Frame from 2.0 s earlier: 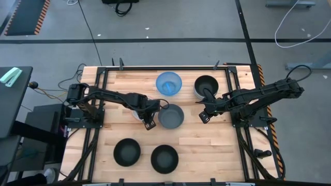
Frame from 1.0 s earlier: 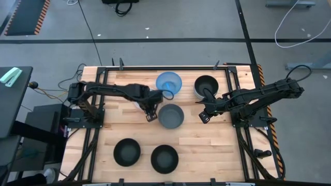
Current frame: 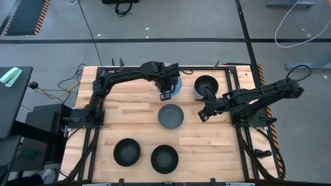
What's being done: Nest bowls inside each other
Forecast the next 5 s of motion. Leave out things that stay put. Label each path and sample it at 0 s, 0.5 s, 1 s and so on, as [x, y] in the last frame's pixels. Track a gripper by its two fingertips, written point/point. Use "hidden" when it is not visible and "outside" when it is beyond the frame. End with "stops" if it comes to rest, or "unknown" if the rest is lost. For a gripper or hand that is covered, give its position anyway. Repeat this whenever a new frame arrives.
white bowl: [165, 75] [166, 79] [168, 82] stops
robot's left gripper: [168, 88]/[168, 89] [168, 90]/[169, 90] [171, 93]/[172, 93] [169, 93]/[170, 93] [170, 92]/[170, 96] [165, 90]/[165, 95] [160, 106]/[160, 110] [158, 115]/[158, 119] [155, 128]/[155, 132] [152, 128]/[153, 131] [150, 126]/[152, 129]
robot's right gripper: [202, 112]/[202, 112] [202, 112]/[202, 112] [202, 112]/[202, 112] [202, 112]/[202, 112] [202, 112]/[202, 112] [200, 112]/[201, 112] [194, 108]/[194, 107] [188, 108]/[189, 108] [181, 105]/[182, 105] [185, 103]/[185, 102] [186, 103]/[186, 102]

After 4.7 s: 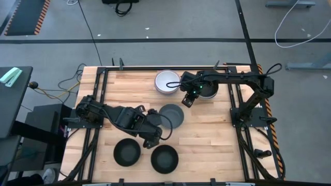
robot's left gripper: [152, 126]/[154, 129] [147, 127]/[148, 130] [137, 129]/[138, 131] [133, 136]/[134, 137] [132, 142]/[133, 143] [127, 140]/[129, 142] [125, 139]/[127, 141] [127, 143]/[128, 144] [129, 142]/[129, 142] [126, 136]/[128, 139] [128, 139]/[129, 141]
robot's right gripper: [186, 102]/[187, 101] [184, 105]/[185, 103] [182, 108]/[183, 107] [180, 111]/[181, 109] [180, 110]/[181, 109] [180, 112]/[181, 110] stops

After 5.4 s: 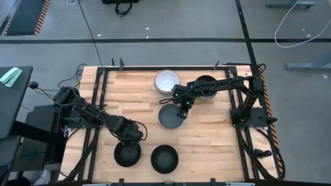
gray bowl: [171, 116] [171, 116] [172, 116] [175, 115] [178, 113] stops
black bowl: [127, 153] [133, 151] [137, 150] [146, 153] [155, 156] [161, 158] [164, 158] [165, 158] [169, 158] stops
robot's left gripper: [125, 140]/[127, 142] [127, 141]/[127, 141] [130, 140]/[130, 140] [138, 139]/[139, 139] [150, 142]/[150, 142] [156, 146]/[156, 146] [157, 147]/[157, 148] [158, 146]/[158, 146] [166, 142]/[168, 145] [161, 130]/[162, 132] [153, 123]/[154, 125]
robot's right gripper: [180, 114]/[181, 112] [180, 114]/[181, 112] [182, 113]/[182, 111] [185, 110]/[186, 108] [188, 110]/[189, 108] [191, 104]/[192, 103] [193, 104]/[194, 103] [194, 104]/[195, 102] [202, 101]/[202, 99] [204, 95]/[205, 92] [204, 97]/[205, 92]

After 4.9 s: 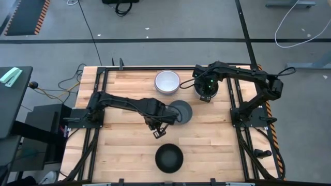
black bowl with light exterior: [206, 87] [206, 87] [206, 87] [207, 86] [209, 86] [206, 87] [201, 88] [191, 99] [185, 105] [183, 109] [186, 108]
robot's left gripper: [152, 123]/[153, 125] [150, 121]/[151, 123] [149, 119]/[150, 120] [149, 120]/[150, 121] [148, 124]/[149, 125] [148, 125]/[149, 126] [146, 132]/[147, 132] stops
robot's right gripper: [204, 96]/[206, 92] [204, 98]/[205, 93] [204, 103]/[205, 99] [204, 103]/[205, 99] [204, 100]/[205, 98] [204, 101]/[204, 100] [197, 101]/[197, 100] [193, 113]/[193, 112] [185, 120]/[185, 119] [185, 123]/[185, 122] [187, 121]/[187, 120]

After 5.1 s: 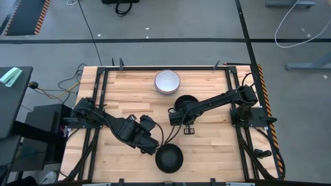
white bowl: [168, 82] [168, 82] [168, 82] [168, 82] [168, 82] [168, 82] [168, 82] [161, 90] [153, 95] [151, 97] [151, 97]
translucent blue bowl: [168, 84] [168, 84] [168, 84] [168, 84] [168, 84] [168, 84] [168, 84] [161, 92] [152, 97] stops
robot's left gripper: [146, 132]/[147, 132] [146, 132]/[147, 132] [147, 131]/[147, 131] [150, 129]/[151, 129] [156, 140]/[156, 140] [158, 140]/[158, 140] [158, 139]/[158, 140] [158, 138]/[158, 139] [157, 139]/[158, 140] [161, 142]/[161, 142] [160, 149]/[161, 150]
robot's right gripper: [187, 121]/[187, 120] [187, 124]/[187, 120] [187, 122]/[187, 117] [190, 94]/[190, 92] [186, 74]/[187, 73] [181, 66]/[181, 66] [176, 70]/[176, 70] [170, 81]/[170, 81] [166, 93]/[166, 93] [167, 93]/[167, 93] [182, 84]/[182, 83]

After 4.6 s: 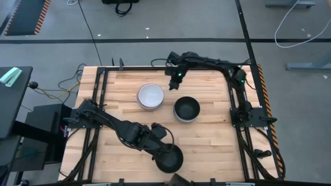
black bowl: [169, 158] [169, 158] [169, 158] [170, 159] [171, 161] [173, 162] [174, 164] [175, 162] [176, 158] [174, 148] [173, 129]
black bowl: [169, 159] [169, 159] [169, 159] [170, 159] [171, 161] [173, 162] [174, 164] [175, 162] [176, 158] [174, 148] [173, 130]
robot's left gripper: [161, 145]/[162, 145] [161, 149]/[162, 151] [164, 143]/[166, 146] [164, 145]/[166, 148] [165, 146]/[167, 149] [167, 148]/[169, 151] [168, 151]/[170, 153] [169, 151]/[170, 152] [170, 149]/[170, 150] [166, 139]/[166, 140] [167, 113]/[167, 114]
robot's right gripper: [169, 90]/[169, 90] [185, 83]/[185, 82] [195, 84]/[195, 82] [195, 85]/[194, 83] [194, 85]/[194, 83] [194, 85]/[194, 83] [194, 85]/[194, 83] [194, 85]/[194, 83] [194, 85]/[194, 83] [199, 87]/[199, 84] [202, 85]/[203, 83]

